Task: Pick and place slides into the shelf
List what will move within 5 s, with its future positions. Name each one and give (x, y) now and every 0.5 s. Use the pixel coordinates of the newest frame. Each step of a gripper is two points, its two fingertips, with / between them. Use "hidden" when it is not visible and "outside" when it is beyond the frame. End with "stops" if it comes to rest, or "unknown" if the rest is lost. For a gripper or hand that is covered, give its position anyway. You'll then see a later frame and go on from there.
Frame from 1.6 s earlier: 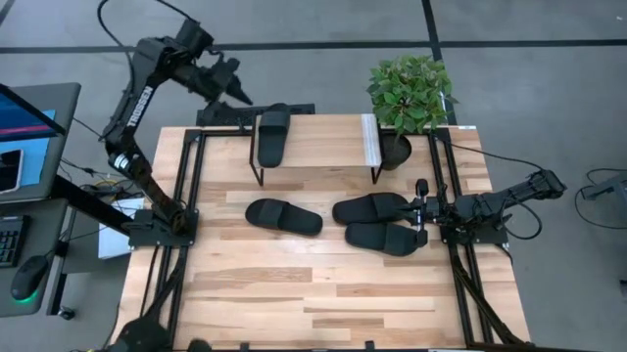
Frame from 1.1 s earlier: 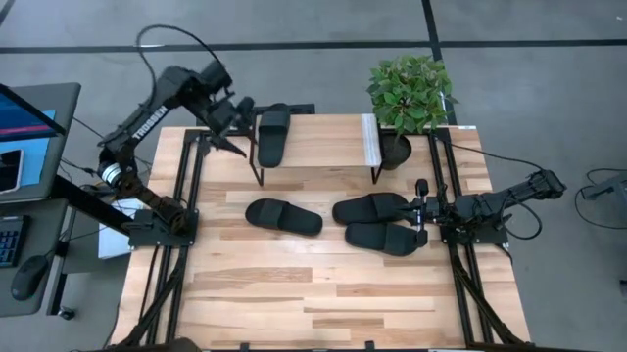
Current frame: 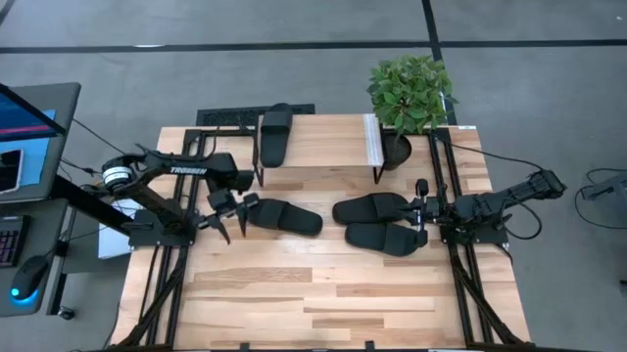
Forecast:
robot's left gripper: (244, 237)/(231, 243) (233, 254)/(219, 257) (228, 262)/(213, 264) (201, 289)/(186, 286) (213, 287)/(199, 286) (253, 270)/(238, 272) (281, 261)/(268, 265) (311, 254)/(302, 264) (321, 247)/(319, 262) stops
robot's right gripper: (389, 210)/(389, 210) (389, 210)/(389, 210) (389, 210)/(389, 210) (389, 210)/(389, 210) (389, 210)/(389, 210) (389, 210)/(389, 210) (390, 209)/(390, 209) (389, 210)/(389, 210) (393, 228)/(393, 228) (396, 236)/(396, 236) (403, 229)/(403, 229)

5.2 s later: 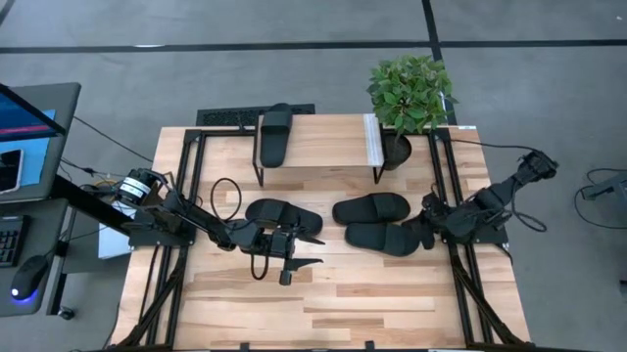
robot's right gripper: (402, 225)/(402, 225) (410, 228)/(410, 228) (415, 243)/(415, 243) (415, 245)/(415, 245) (407, 246)/(407, 246) (404, 247)/(409, 238) (398, 247)/(404, 237) (397, 248)/(405, 238) (392, 249)/(396, 243) (394, 252)/(395, 252) (396, 250)/(396, 250)

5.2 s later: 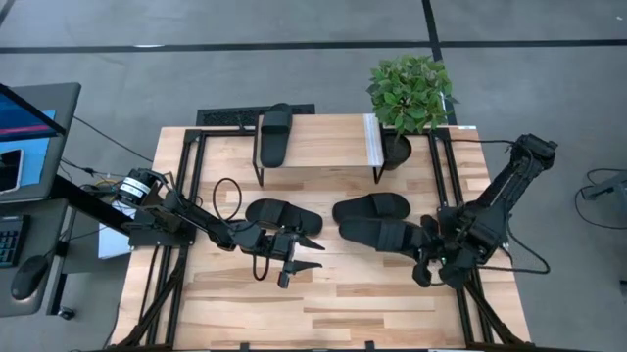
black slide sandal: (383, 236) (389, 235) (394, 235) (396, 237) (394, 237) (391, 237) (390, 239) (390, 244) stops
robot's left gripper: (325, 251)/(322, 265) (348, 252)/(346, 265) (350, 240)/(350, 252) (343, 227)/(345, 238) (346, 226)/(348, 237) (347, 227)/(349, 238) (346, 228)/(348, 239) (345, 233)/(347, 244) stops
robot's right gripper: (397, 250)/(397, 250) (405, 250)/(405, 250) (413, 250)/(413, 250) (415, 252)/(415, 252) (411, 252)/(411, 252) (409, 254)/(409, 254) (408, 256)/(408, 256) (408, 260)/(408, 260) (410, 264)/(410, 264) (412, 268)/(412, 268) (406, 262)/(406, 262)

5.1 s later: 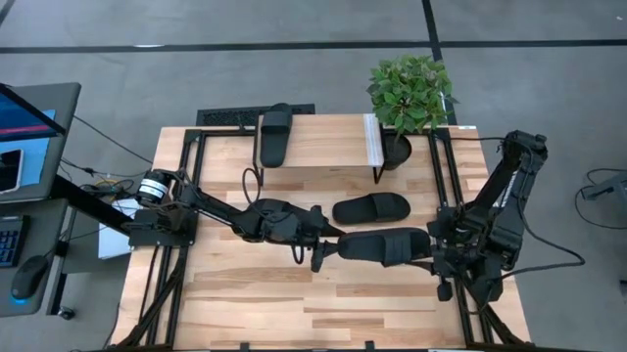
black slide sandal: (385, 246) (382, 244) (383, 241) (382, 229) (371, 213) (340, 173) (328, 154) (312, 151) (321, 140) (323, 137) (320, 131)
robot's left gripper: (347, 233)/(348, 244) (347, 238)/(348, 241) (349, 236)/(349, 238) (349, 229)/(349, 232) (336, 220)/(338, 222) (315, 196)/(317, 197) (305, 177)/(306, 177) (297, 183)/(299, 183) (309, 171)/(310, 170) (319, 170)/(320, 169) (317, 163)/(318, 162)
robot's right gripper: (406, 261)/(406, 261) (404, 260)/(404, 260) (404, 262)/(403, 255) (410, 251)/(409, 237) (420, 244)/(420, 231) (428, 256)/(427, 242) (444, 270)/(440, 257) (454, 278)/(449, 265) (467, 287)/(460, 274) (478, 295)/(469, 283) (486, 302)/(477, 290)

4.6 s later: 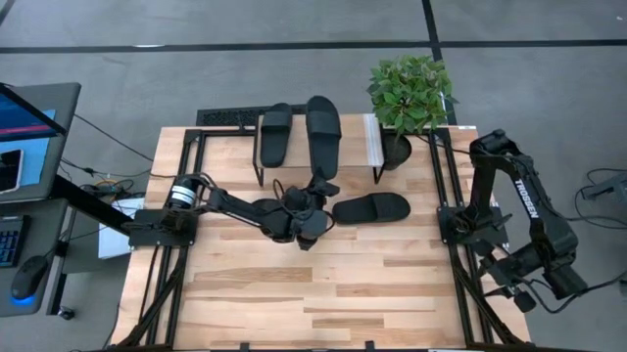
black slide sandal: (323, 137) (319, 130) (313, 136) (309, 137) (308, 131) (308, 130) (306, 129) (310, 133) stops
robot's left gripper: (318, 169)/(319, 168) (316, 161)/(317, 160) (310, 165)/(311, 164) (308, 165)/(308, 164) (305, 160)/(306, 159) (304, 158)/(305, 157) (303, 157)/(304, 156) (302, 158)/(305, 154) (303, 160)/(307, 156) stops
robot's right gripper: (480, 296)/(471, 284) (486, 302)/(477, 290) (495, 308)/(485, 296) stops

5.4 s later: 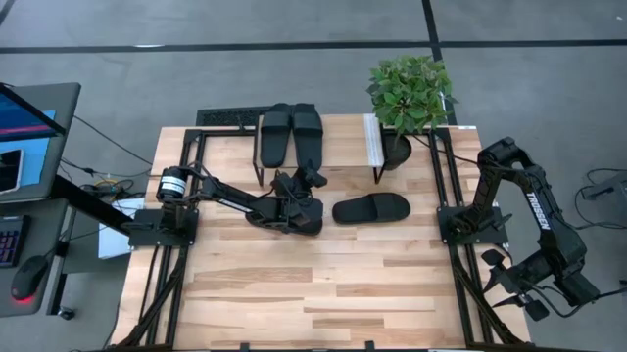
robot's left gripper: (303, 164)/(310, 161) (303, 164)/(311, 161) (303, 165)/(311, 161) (302, 166)/(311, 163) (301, 167)/(310, 165) (304, 168)/(312, 165) (306, 169)/(313, 165) (306, 173)/(312, 168) (307, 180)/(314, 177) (304, 223)/(315, 229) (308, 260)/(316, 273)
robot's right gripper: (492, 306)/(482, 293) (492, 306)/(482, 294) (492, 306)/(482, 293) (492, 306)/(482, 293) (492, 306)/(482, 293) (492, 306)/(482, 293) (491, 306)/(482, 293) (491, 305)/(482, 293) (491, 305)/(482, 293) (487, 308)/(476, 295) (476, 298)/(470, 284)

